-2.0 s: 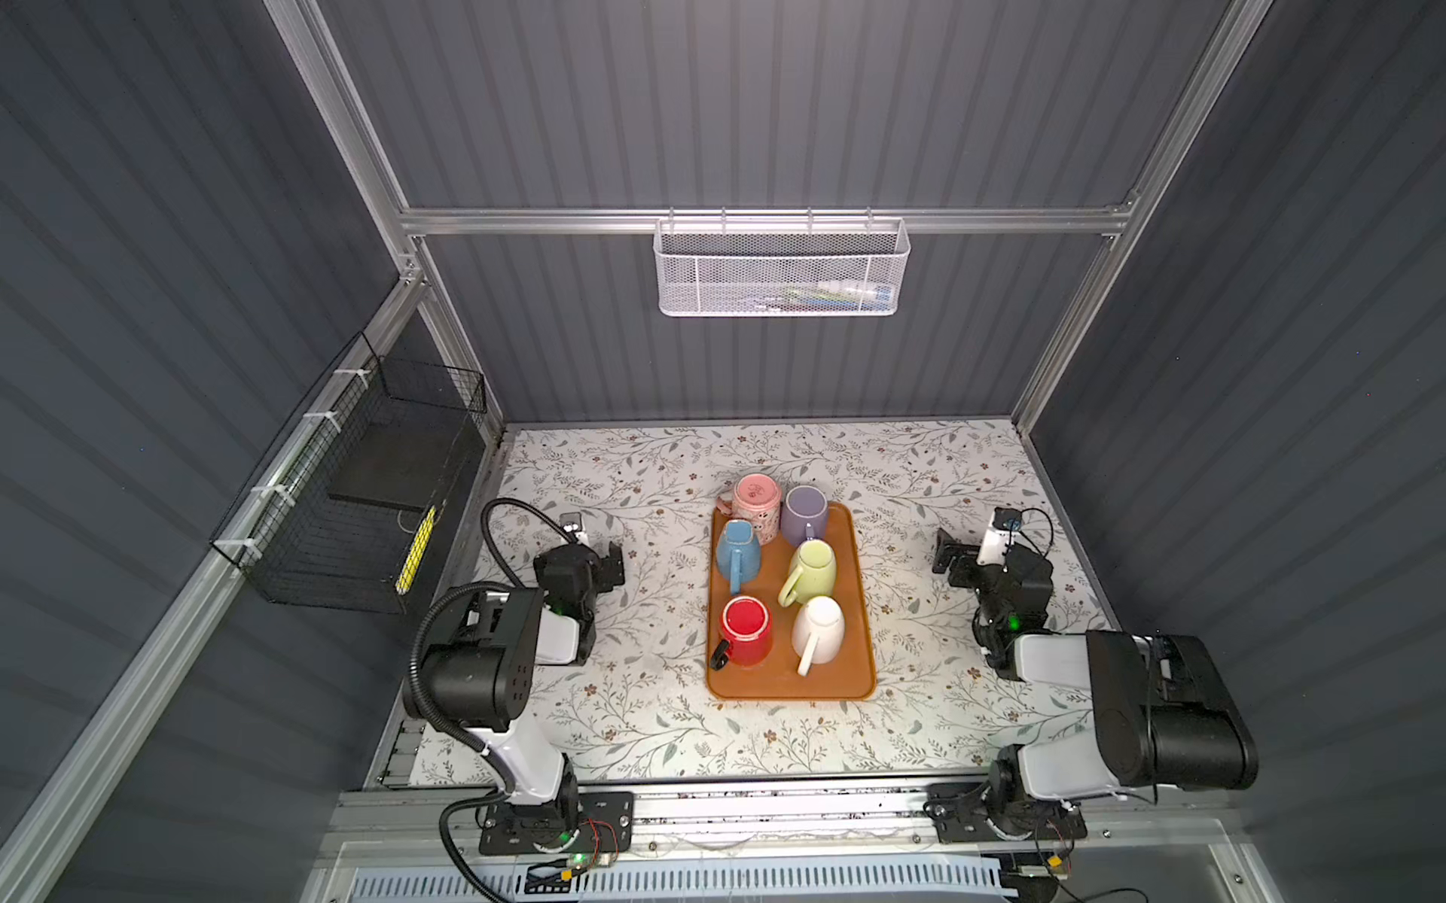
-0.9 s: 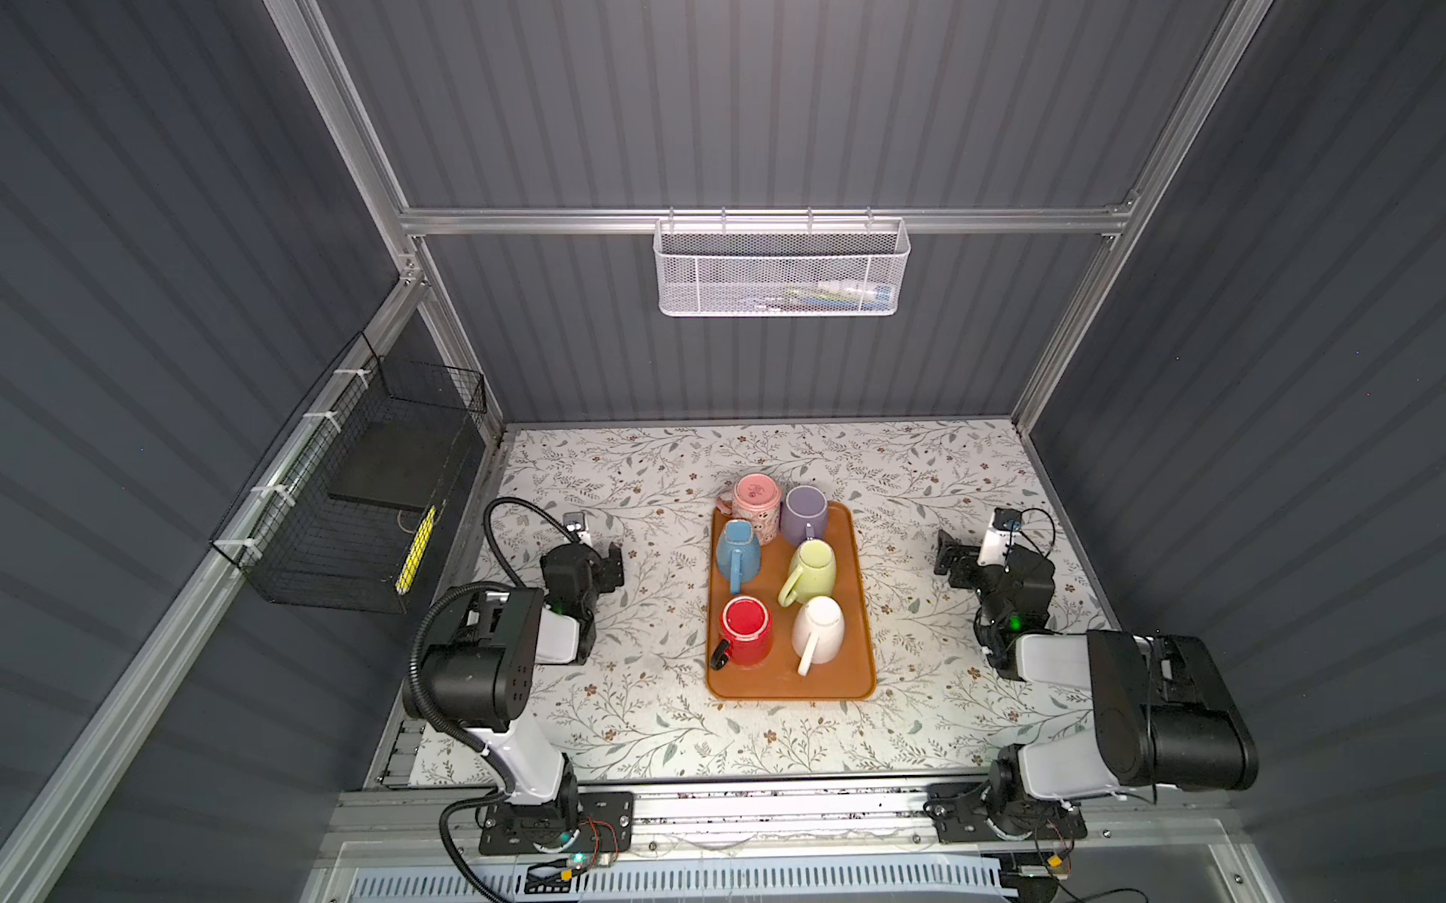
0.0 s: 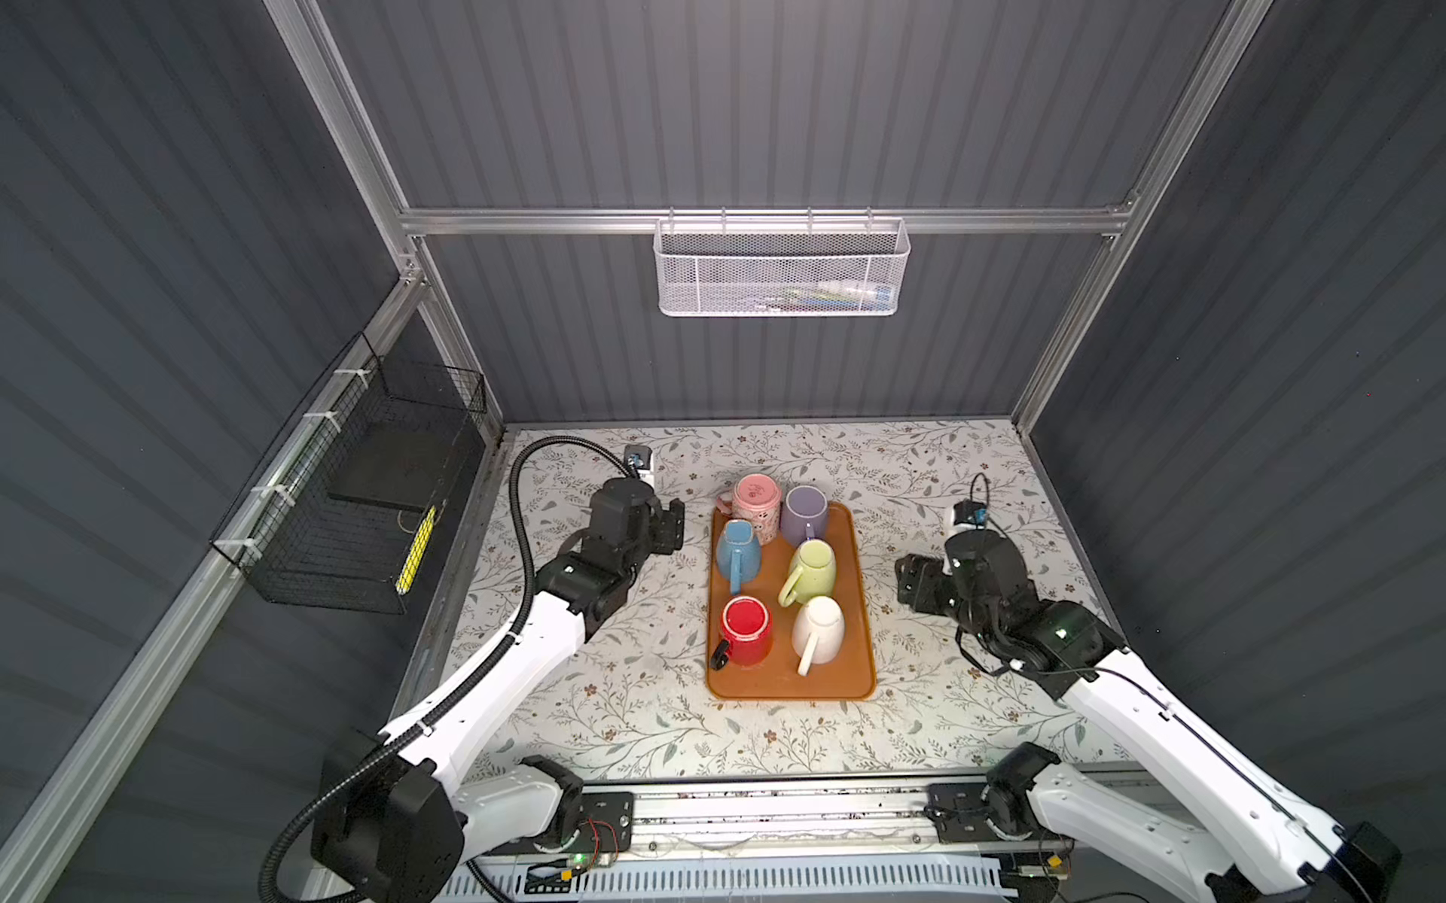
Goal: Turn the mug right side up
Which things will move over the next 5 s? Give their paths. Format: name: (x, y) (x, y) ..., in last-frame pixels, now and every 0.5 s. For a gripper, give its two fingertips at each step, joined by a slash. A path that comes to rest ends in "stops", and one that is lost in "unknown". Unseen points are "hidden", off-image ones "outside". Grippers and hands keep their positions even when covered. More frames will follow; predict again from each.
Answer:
white mug: (818, 632) (818, 632) hidden hidden (827, 637) (827, 635) (827, 634) (830, 633) (837, 623) (854, 576) (836, 517)
robot's left gripper: (628, 498)/(675, 502) (648, 517)/(693, 524) (647, 520)/(692, 527) (646, 523)/(692, 530) (646, 523)/(692, 530) (649, 526)/(693, 533) (647, 529)/(692, 535) (648, 531)/(692, 536) (649, 531)/(694, 536) (705, 517)/(742, 527) (764, 513)/(785, 527)
robot's right gripper: (898, 564)/(943, 571) (831, 629)/(879, 632) (801, 637)/(845, 646) (807, 644)/(843, 651) (837, 654)/(870, 654) (827, 672)/(852, 665) (836, 668)/(851, 663) (834, 664)/(842, 662) (850, 654)/(858, 653) (857, 608)/(864, 607) (834, 552)/(839, 551)

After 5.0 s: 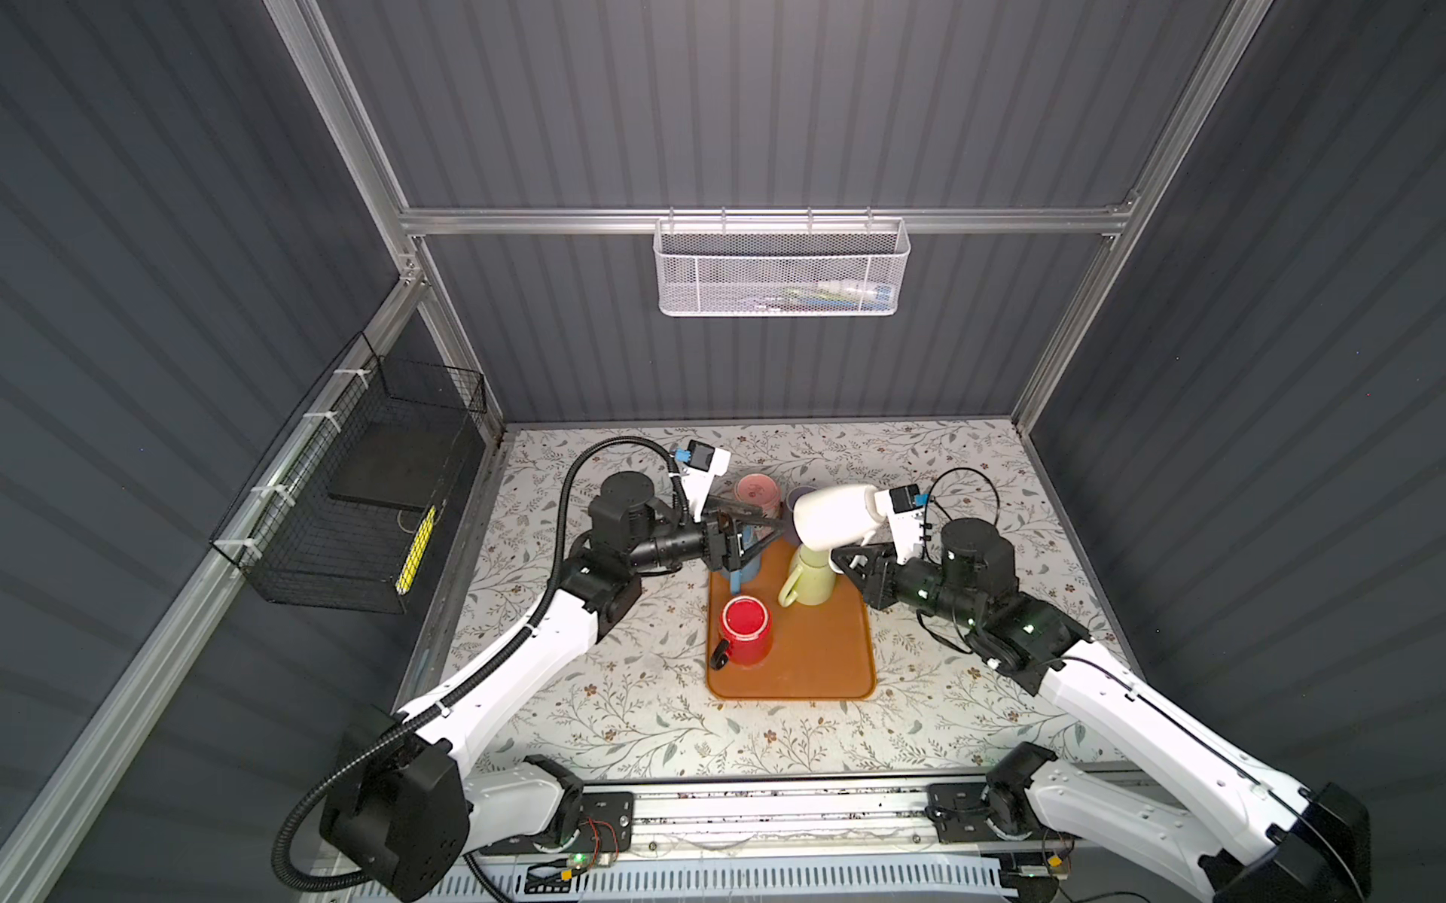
white mug: (836, 517) (820, 510) (820, 503) (819, 500) (808, 503) (788, 501) (741, 476) (672, 466) (641, 461) (610, 464) (587, 469)
robot's left gripper: (764, 513)/(785, 527) (795, 514)/(807, 525) (816, 518)/(819, 524) (818, 514)/(820, 519) (815, 509)/(817, 512) (802, 505)/(804, 506) (761, 479)/(764, 480) (684, 471)/(689, 471) (656, 466)/(660, 467) (625, 469)/(629, 470) (595, 477)/(599, 478)
robot's right gripper: (834, 552)/(839, 551) (815, 550)/(819, 547) (811, 541)/(814, 539) (810, 539)/(813, 537) (800, 543)/(805, 539) (795, 553)/(805, 548) (801, 562)/(814, 557) (808, 570)/(824, 566) (811, 574)/(827, 569) (808, 585)/(823, 581) (806, 590)/(822, 588)

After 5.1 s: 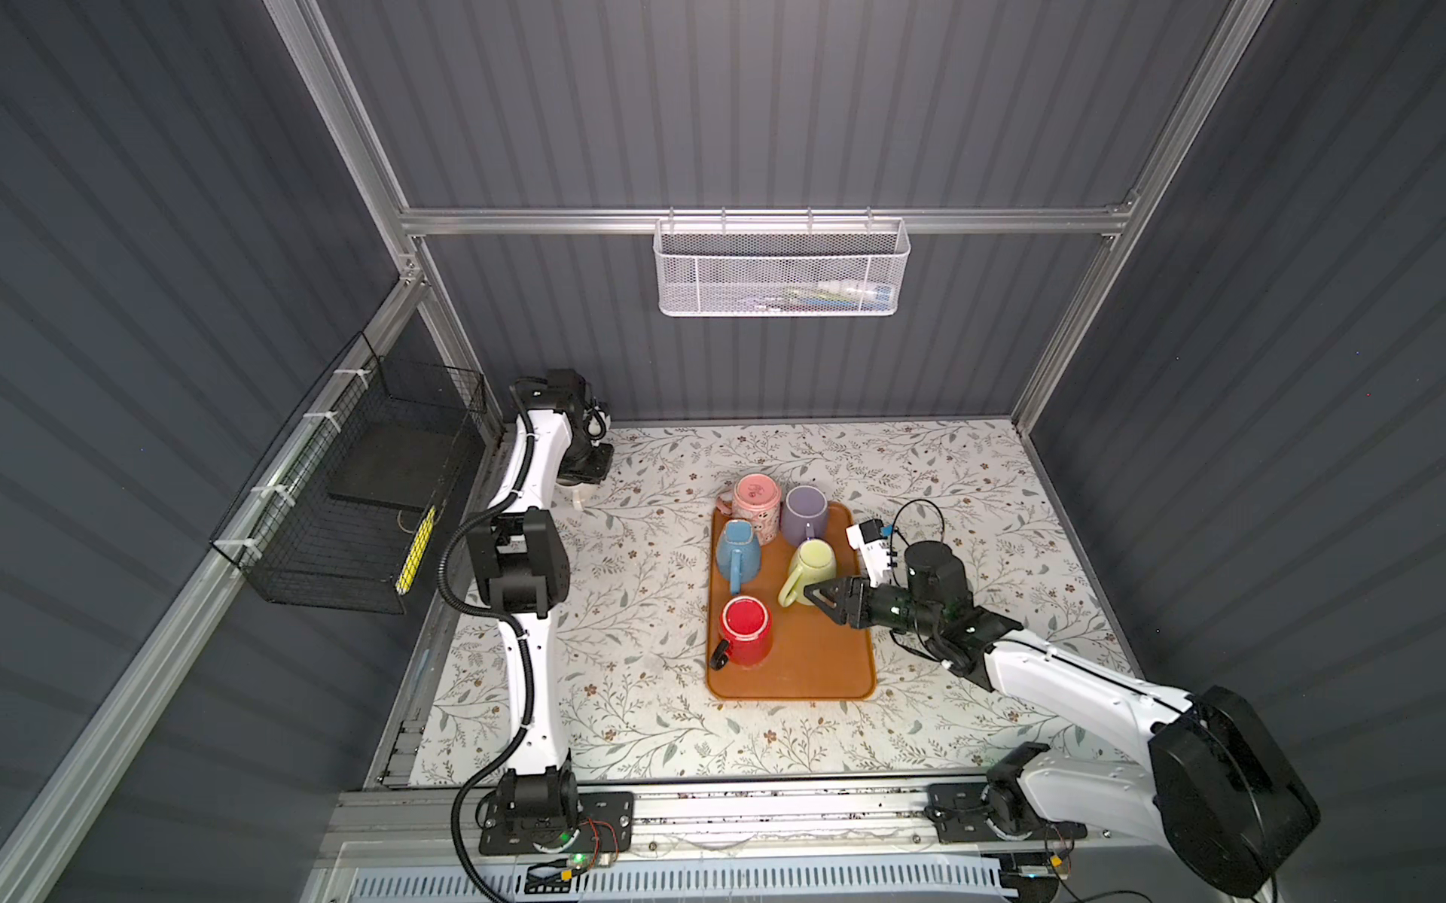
robot's left gripper: (595, 481)/(599, 481) (598, 486)/(602, 487) (596, 484)/(604, 485) (590, 479)/(606, 482) (587, 475)/(605, 478) (584, 470)/(608, 473) (585, 423)/(613, 428) (646, 477)/(675, 489) (673, 601)/(700, 615) (704, 630)/(731, 647) (709, 640)/(736, 658)
robot's right gripper: (805, 591)/(820, 589) (799, 593)/(815, 591) (797, 592)/(813, 591) (796, 592)/(812, 591) (797, 593)/(813, 592) (797, 594)/(813, 593) (801, 594)/(818, 592) (808, 579)/(828, 575) (836, 554)/(858, 550) (846, 553)/(870, 549) (847, 555)/(871, 552)

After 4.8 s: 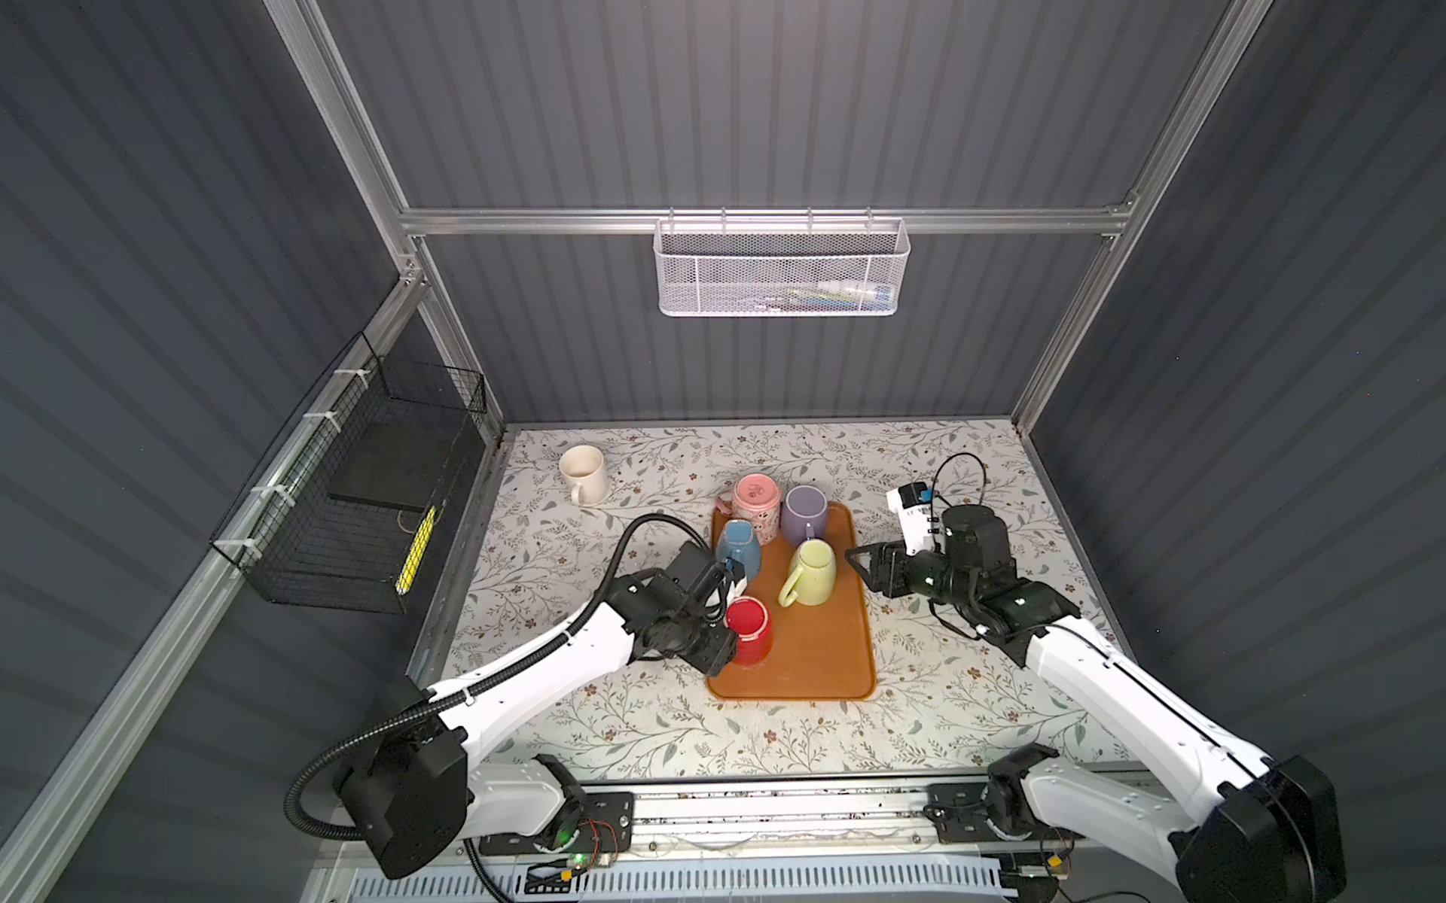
robot's left gripper: (706, 639)/(733, 656) (711, 643)/(738, 660) (719, 651)/(741, 663) (724, 665)/(744, 674) (713, 655)/(735, 663) (713, 663)/(736, 671) (717, 667)/(735, 673) (724, 665)/(733, 668) (725, 662)/(732, 664) (727, 658)/(734, 660) (732, 650)/(738, 654)

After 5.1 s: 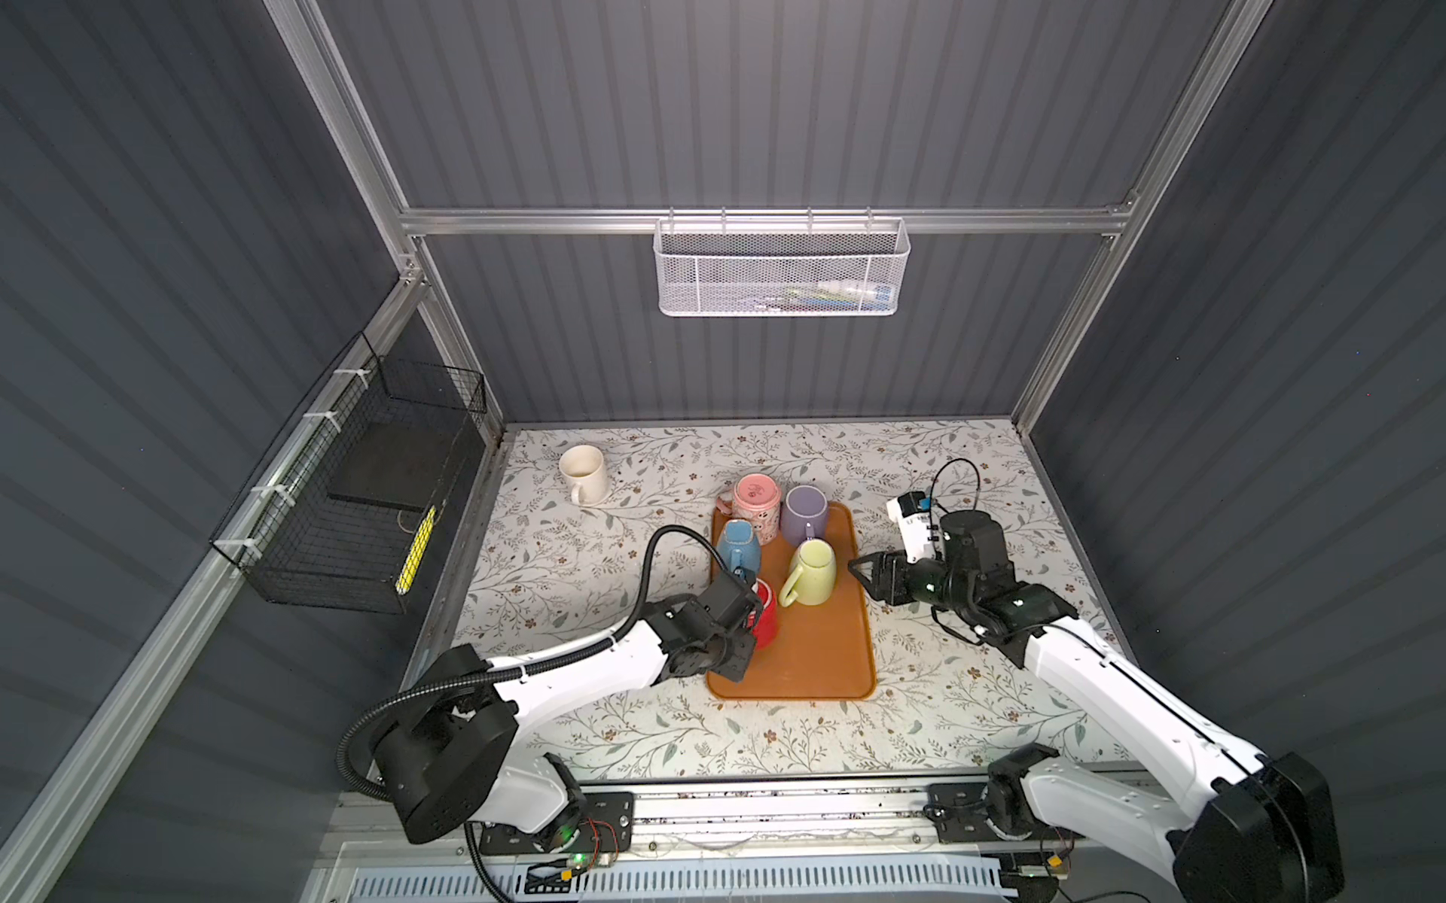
red mug: (752, 614) (766, 587) (786, 528) (812, 496) (841, 479) (854, 476) (861, 476) (867, 473) (873, 470) (873, 472) (870, 487)
robot's left gripper: (734, 647)/(740, 650) (746, 620)/(753, 623) (764, 561)/(771, 565) (793, 530)/(799, 533) (826, 516)/(832, 519) (840, 515)/(845, 517) (849, 515)/(854, 516) (862, 509)/(867, 510) (867, 510)/(870, 511) (862, 507)/(870, 509) (845, 519)/(858, 522)
robot's right gripper: (850, 565)/(874, 561) (867, 554)/(890, 553) (875, 551)/(892, 550) (881, 545)/(890, 536) (869, 530)/(873, 518) (869, 517)/(869, 502) (869, 501)/(869, 489) (862, 489)/(862, 477) (860, 484)/(860, 479) (860, 479)/(860, 476) (856, 490)/(857, 489)

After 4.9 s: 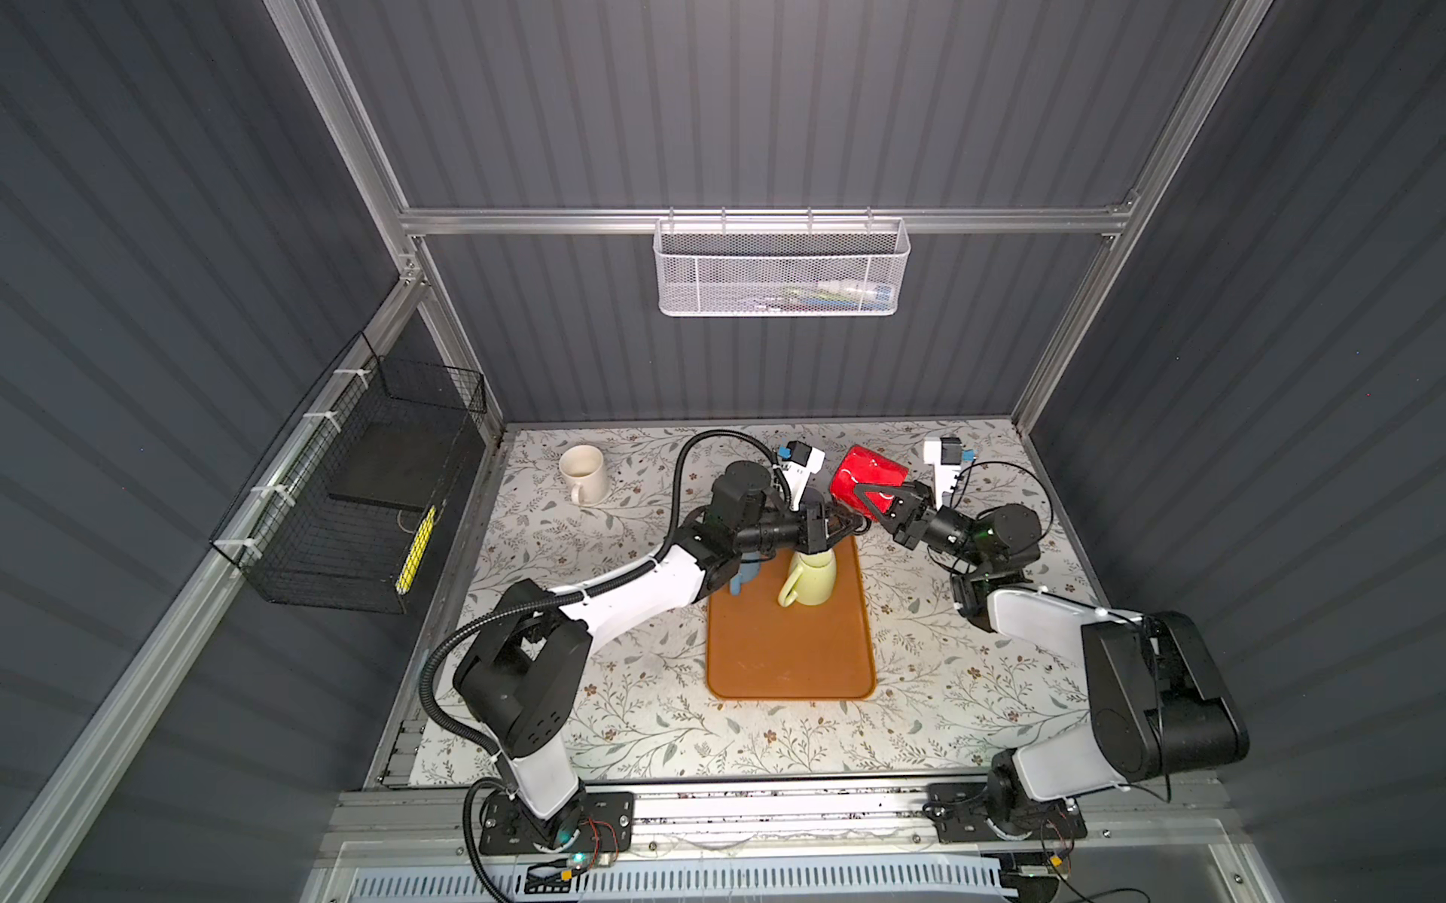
red mug: (868, 483) (877, 501) (893, 511) (918, 508) (942, 503) (951, 494) (953, 476) stops
robot's left gripper: (849, 518)/(860, 520) (832, 510)/(847, 514) (803, 520)/(820, 526) (773, 518)/(791, 526) (757, 532)/(775, 540) (739, 537)/(758, 546) (733, 548)/(751, 557) stops
robot's right gripper: (854, 488)/(855, 486) (858, 505)/(859, 504) (878, 509)/(881, 509) (895, 514)/(899, 514) (916, 507)/(920, 506) (924, 503)/(928, 502) (926, 484)/(930, 483) (923, 486)/(926, 484) (920, 488)/(924, 487) (918, 481)/(929, 477) (922, 472)/(935, 466)

